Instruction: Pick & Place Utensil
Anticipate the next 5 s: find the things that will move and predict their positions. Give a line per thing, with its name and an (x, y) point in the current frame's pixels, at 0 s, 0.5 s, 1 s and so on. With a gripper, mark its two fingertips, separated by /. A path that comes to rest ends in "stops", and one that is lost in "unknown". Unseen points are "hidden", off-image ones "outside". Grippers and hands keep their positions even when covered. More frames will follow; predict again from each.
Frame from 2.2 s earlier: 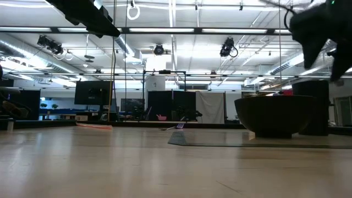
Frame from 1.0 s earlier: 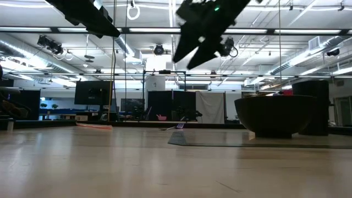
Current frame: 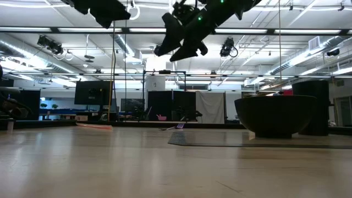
metal fork: (173, 127) (173, 127) (173, 127) (172, 127) (172, 127) (171, 127) (167, 127) (166, 128) stops
robot's left gripper: (130, 18)/(125, 12) (136, 11)/(133, 3) (137, 10)/(135, 3) (138, 5)/outside (138, 5)/outside outside stops
robot's right gripper: (158, 54)/(170, 60) (154, 92)/(167, 94) (155, 114)/(169, 113) (147, 125)/(161, 124) (146, 125)/(160, 126) (149, 130)/(163, 129) (170, 131)/(185, 129) (162, 116)/(176, 114) (171, 131)/(182, 130) (175, 135)/(181, 135) (179, 136)/(183, 135)

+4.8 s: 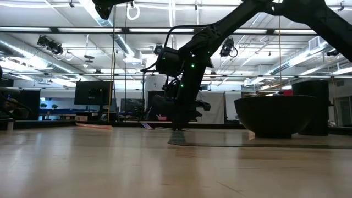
metal fork: (163, 128) (167, 128) (175, 128) (185, 128) (185, 128) (185, 128) (185, 128) (184, 128) (186, 128) (189, 110) (217, 72)
robot's right gripper: (178, 136)/(182, 135) (182, 134)/(186, 133) (193, 134)/(197, 133) (207, 133)/(210, 132) (191, 130)/(199, 128) (182, 130)/(187, 130) (183, 131)/(185, 131) (182, 132)/(184, 132) (184, 131)/(184, 131) (187, 114)/(187, 114) (210, 68)/(210, 68)

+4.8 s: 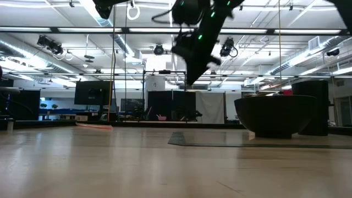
metal fork: (190, 85) (248, 56) (297, 67) (306, 92) (308, 99) stops
robot's left gripper: outside outside outside outside outside outside outside outside (130, 38)/(130, 34) (120, 73)/(126, 71) (114, 101)/(121, 100)
robot's right gripper: (187, 85)/(187, 85) (245, 59)/(245, 60) (308, 73)/(308, 73) (292, 100)/(292, 100) (302, 110)/(302, 110) (297, 111)/(297, 111) (291, 112)/(292, 112) (273, 81)/(275, 82) (212, 43)/(215, 46) (197, 49)/(200, 52) (197, 56)/(200, 58)

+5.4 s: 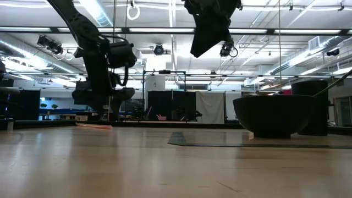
pink straw: (95, 126) (95, 126) (95, 126) (100, 126) (108, 127) (117, 127) (130, 116) (147, 97) (167, 53) (166, 40) (171, 23)
robot's left gripper: (103, 115)/(116, 115) (97, 122)/(109, 123) (96, 126)/(107, 128) (101, 127)/(107, 128) (104, 130)/(110, 130) (104, 131)/(110, 131) (106, 130)/(106, 130) (121, 98)/(122, 98) (137, 62)/(137, 61) (136, 49)/(136, 49) (142, 38)/(142, 37)
robot's right gripper: (193, 53)/(196, 56) (190, 52)/(193, 55) (188, 50)/(191, 53) (188, 51)/(191, 53) (189, 51)/(192, 54) (189, 51)/(192, 54) (195, 51)/(197, 53) (184, 28)/(184, 28) (186, 38)/(186, 31) (189, 26)/(190, 14) (195, 24)/(203, 23)

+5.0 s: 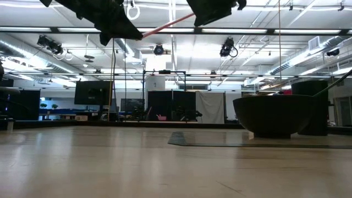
pink straw: (171, 23) (171, 23) (172, 20) (173, 20) (173, 20) (185, 21) (237, 20) (283, 23) (304, 41) (301, 61) (303, 69)
robot's left gripper: (142, 38)/(142, 37) (142, 38)/(142, 37) (143, 35)/(143, 35) (143, 34)/(143, 34) (143, 34)/(143, 34) (137, 39)/(138, 35) (129, 38)/(129, 29) (130, 39)/(131, 30) stops
robot's right gripper: (195, 24)/(203, 23) (185, 31)/(188, 33) (197, 2)/(198, 12) outside/(199, 11) outside/(200, 4) outside outside outside (296, 4)/(296, 4) (287, 40)/(287, 40) (292, 42)/(292, 43)

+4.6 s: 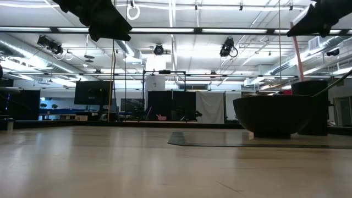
pink straw: (299, 64) (304, 70) (295, 86) stops
robot's left gripper: (130, 39)/(131, 30) (130, 39)/(131, 30) (130, 39)/(132, 30) (132, 35)/(133, 27) outside outside outside outside outside outside outside
robot's right gripper: (286, 36)/(286, 36) (293, 43)/(293, 46) (291, 11)/(292, 17) outside outside outside outside outside outside outside outside

